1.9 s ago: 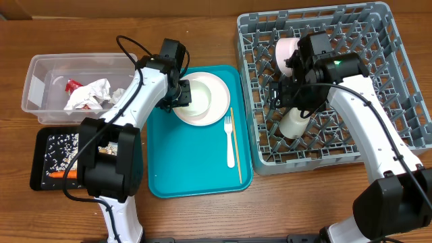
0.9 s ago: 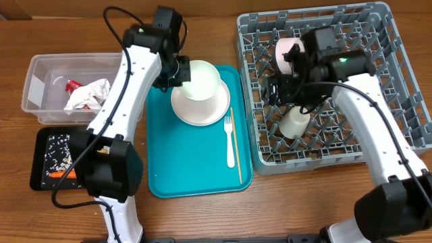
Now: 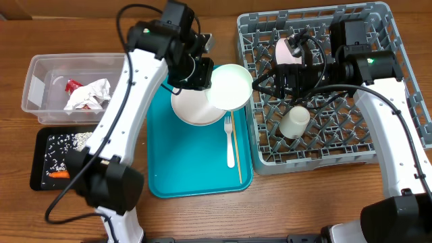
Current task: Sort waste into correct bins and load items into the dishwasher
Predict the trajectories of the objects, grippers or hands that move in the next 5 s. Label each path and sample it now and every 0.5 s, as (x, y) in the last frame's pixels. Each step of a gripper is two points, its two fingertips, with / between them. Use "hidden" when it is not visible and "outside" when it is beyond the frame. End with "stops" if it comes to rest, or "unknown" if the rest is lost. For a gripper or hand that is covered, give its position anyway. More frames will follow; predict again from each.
white bowl: (230, 86) (239, 88) (243, 87) (248, 85) (250, 85) (250, 84) (251, 84) (252, 83) (247, 100) (201, 134) (174, 160)
robot's left gripper: (209, 85)/(209, 85) (218, 84)/(218, 84) (222, 82)/(222, 82) (228, 80)/(228, 80) (230, 80)/(231, 80) (229, 78)/(230, 78) (229, 78)/(229, 78) (224, 76)/(233, 79) (223, 76)/(233, 79) (226, 77)/(230, 78) (195, 98)/(195, 98)

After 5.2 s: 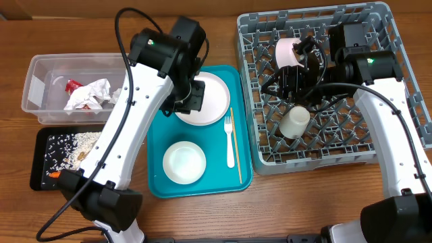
white bowl: (184, 163) (186, 146) (173, 153) (173, 155) (174, 155) (174, 154) (173, 154) (169, 156) (168, 157) (169, 155) (172, 150)
robot's left gripper: (185, 112)/(187, 112) (182, 155)/(186, 155) (169, 148)/(186, 148) (177, 156)/(190, 156) (168, 144)/(179, 143) (155, 154)/(168, 153) (154, 164)/(167, 161) (154, 165)/(166, 163) (147, 143)/(165, 142) (145, 161)/(162, 159) (144, 163)/(163, 160)
robot's right gripper: (264, 91)/(279, 95) (267, 95)/(286, 100) (268, 96)/(287, 101) (268, 96)/(288, 101) (268, 97)/(290, 102) stops

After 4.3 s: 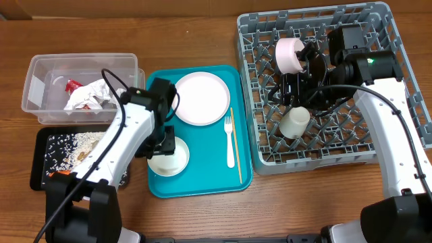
white bowl: (168, 157) (171, 152) (173, 147) (176, 142) (198, 128) (220, 114) (230, 104) (226, 99) stops
robot's left gripper: (147, 156)/(164, 155) (141, 161)/(161, 158) (152, 164)/(157, 163) (156, 145)/(157, 145) (186, 106)/(186, 106) (205, 105)/(206, 105) (204, 105)/(206, 105) (205, 103)/(206, 103) (206, 100)/(208, 100) stops
robot's right gripper: (270, 98)/(293, 102) (270, 98)/(293, 102) (270, 99)/(293, 102) (268, 99)/(295, 102) (258, 99)/(279, 102) (239, 114)/(256, 106) (236, 115)/(252, 104) (239, 99)/(249, 94) (244, 97)/(252, 95) stops

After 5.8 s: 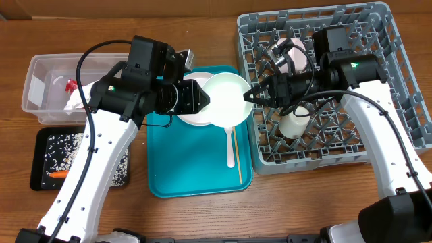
white bowl: (227, 100) (217, 125) (216, 155) (217, 159) (217, 161) (222, 128) (226, 96) (227, 94) (228, 94) (225, 94) (224, 95)
white plastic fork: (229, 142) (237, 156) (239, 160) stops
robot's left gripper: (203, 100)/(208, 100) (201, 100)/(207, 100) (185, 110)/(192, 109) (190, 156)/(199, 155) (199, 166)/(203, 166) (200, 143)/(200, 143) (205, 95)/(205, 95) (209, 96)/(209, 96) (210, 96)/(210, 96) (205, 94)/(207, 94) (202, 95)/(216, 94)
robot's right gripper: (246, 99)/(251, 98) (245, 98)/(250, 97) (246, 101)/(255, 100) (248, 104)/(260, 102) (247, 105)/(262, 104) (245, 105)/(263, 106) (240, 101)/(247, 106) (241, 97)/(243, 97) (241, 97)/(243, 96) (235, 99)/(238, 97) (232, 102)/(235, 100)

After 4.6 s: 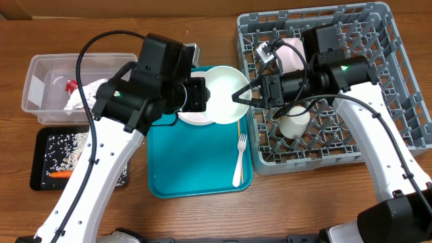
white bowl: (224, 95) (224, 95) (242, 84) (287, 78) (309, 83) (308, 87) (317, 76) (333, 57) (347, 43) (353, 51) (358, 58)
robot's left gripper: (205, 94)/(209, 94) (201, 95)/(216, 94) (201, 95)/(216, 94) (200, 98)/(215, 97) (199, 99)/(214, 99) (194, 107)/(209, 106) (194, 110)/(209, 110) (193, 110)/(208, 110) (190, 108)/(205, 108) (184, 105)/(200, 105) (183, 104)/(199, 104)
robot's right gripper: (234, 100)/(237, 98) (232, 102)/(236, 99) (250, 88)/(256, 86) (307, 64)/(318, 66) (343, 58)/(356, 60) (318, 78)/(330, 79) (318, 89)/(327, 91) (337, 74)/(337, 74) (378, 43)/(378, 43) (384, 39)/(384, 39) (366, 54)/(366, 54)

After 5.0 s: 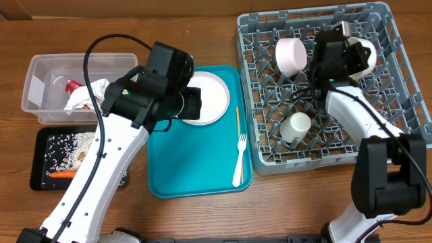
white bowl: (358, 58) (350, 63) (331, 74) stops
pale pink plate: (200, 99) (200, 99) (200, 99) (200, 99) (200, 99) (200, 99) (200, 99) (202, 95) (205, 89) (213, 93) (229, 112)
robot's left gripper: (183, 104)/(199, 104) (181, 104)/(197, 105) (179, 107)/(197, 107) (177, 111)/(197, 111) (172, 102)/(197, 101) (167, 105)/(189, 102) (171, 111)/(191, 107) (182, 111)/(183, 111) (181, 98)/(181, 98) (177, 101)/(177, 101) (194, 109)/(194, 109)
robot's right gripper: (366, 54)/(366, 54) (353, 62)/(353, 62) (316, 71)/(342, 61) (320, 54)/(359, 52) (265, 99)/(298, 99) (260, 132)/(292, 132) (261, 133)/(292, 132) (261, 134)/(292, 133) (262, 131)/(293, 130) (255, 112)/(283, 115) (255, 111)/(275, 114)

